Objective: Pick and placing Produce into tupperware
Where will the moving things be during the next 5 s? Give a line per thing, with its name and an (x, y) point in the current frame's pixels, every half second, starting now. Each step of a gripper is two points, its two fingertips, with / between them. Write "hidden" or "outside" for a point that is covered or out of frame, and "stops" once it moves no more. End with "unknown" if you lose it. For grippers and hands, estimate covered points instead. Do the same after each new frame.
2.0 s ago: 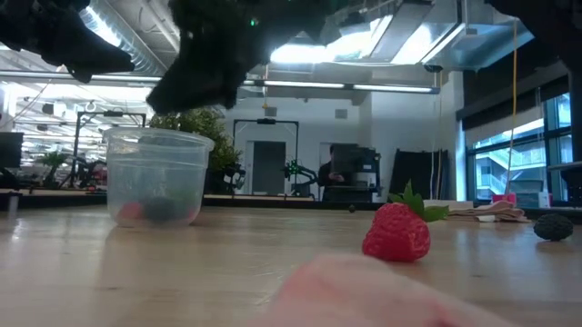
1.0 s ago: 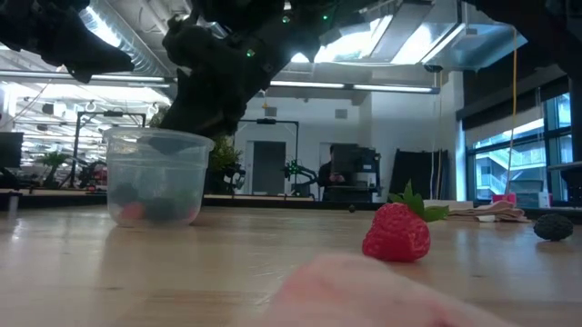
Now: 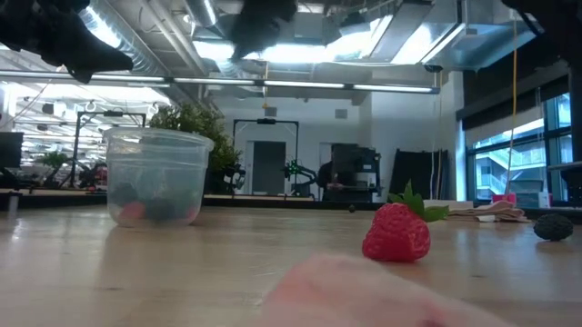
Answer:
blackberry: (553, 227) (553, 227) (553, 227) (553, 227) (553, 227) (545, 223) (504, 201) hidden hidden (173, 80) (188, 122)
robot's right gripper: (233, 41)/(232, 63) (373, 78)/(357, 101) (544, 172)/(503, 175) outside/(533, 222) outside/(540, 241) outside/(538, 243) (563, 246)/(546, 243) (316, 57)/(315, 65) outside (168, 71)/(173, 77) (187, 124)/(191, 130)

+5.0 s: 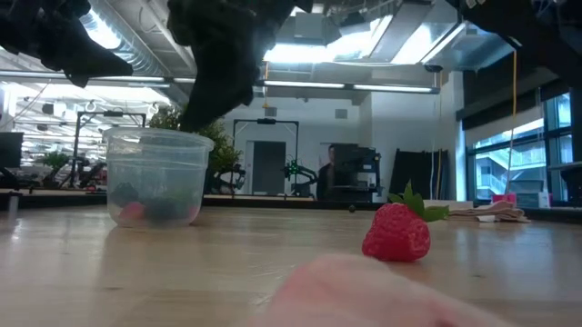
blackberry: (188, 122) (181, 115) (180, 114) (175, 146) (169, 178) (165, 203) stops
robot's left gripper: (133, 72)/(132, 70) (132, 72)/(132, 71) (132, 72)/(132, 71) (133, 73)/(131, 70) (133, 74)/(131, 69) (133, 74)/(130, 68) (133, 77)/(129, 70) (130, 84)/(127, 77) stops
robot's right gripper: (187, 124)/(191, 130) (176, 118)/(182, 124) (175, 117)/(180, 124) (173, 116)/(179, 123) (172, 113)/(180, 124) (196, 73)/(205, 89) (272, 80)/(278, 91) (307, 118)/(313, 124) (330, 165)/(343, 170) (344, 187)/(358, 190) (340, 207)/(354, 208)

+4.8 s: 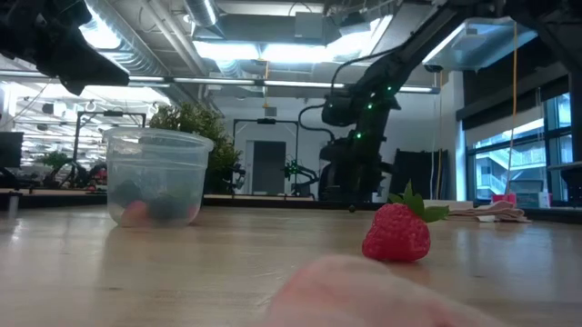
small dark blueberry: (352, 209) (352, 209) (352, 209) (352, 209) (352, 209) (353, 209) (355, 209) (301, 149) hidden (170, 129) (173, 141)
robot's right gripper: (341, 202)/(355, 204) (339, 206)/(353, 206) (337, 206)/(351, 207) (342, 220)/(356, 219) (347, 221)/(357, 221) (350, 222)/(356, 221) (350, 217)/(354, 217) (298, 155)/(301, 157) (217, 15)/(218, 20) (176, 84)/(178, 88) (172, 155)/(175, 158)

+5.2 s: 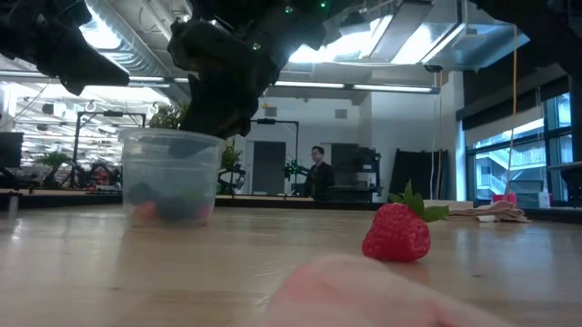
red strawberry with green leaves: (399, 228) (399, 228) (399, 228) (399, 228) (399, 228) (396, 229) (390, 230) (385, 231) (382, 232) (382, 191) (178, 5)
robot's right gripper: (172, 153)/(175, 156) (170, 151)/(175, 156) (162, 89)/(173, 108) (232, 47)/(231, 70) (338, 22)/(314, 62) (396, 171)/(361, 180) (433, 254)/(386, 248) (404, 255)/(361, 248) (396, 281)/(372, 270) (373, 214)/(357, 215) outside/(163, 12)

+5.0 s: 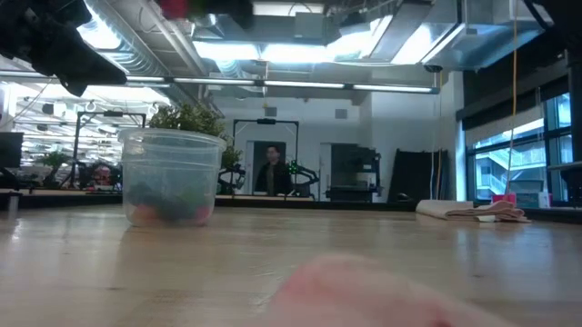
red strawberry with green leaves: (178, 5) (170, 99) (170, 174) (173, 185) stops
robot's left gripper: (126, 80)/(124, 78) (125, 80)/(125, 78) (125, 79)/(125, 79) (126, 80)/(124, 77) (136, 47)/(133, 41) (142, 29)/(138, 22) (152, 30)/(151, 26) (164, 67)/(166, 67) (155, 57)/(156, 57) (150, 70)/(150, 70) (155, 103)/(155, 103)
robot's right gripper: outside/(163, 12) (144, 96)/(156, 108) (148, 144)/(164, 154) (176, 95)/(189, 111) outside (339, 4)/(343, 16) (379, 50)/(384, 59) (404, 56)/(412, 63) (423, 68)/(430, 76) (441, 73)/(447, 83) (445, 97)/(452, 106)

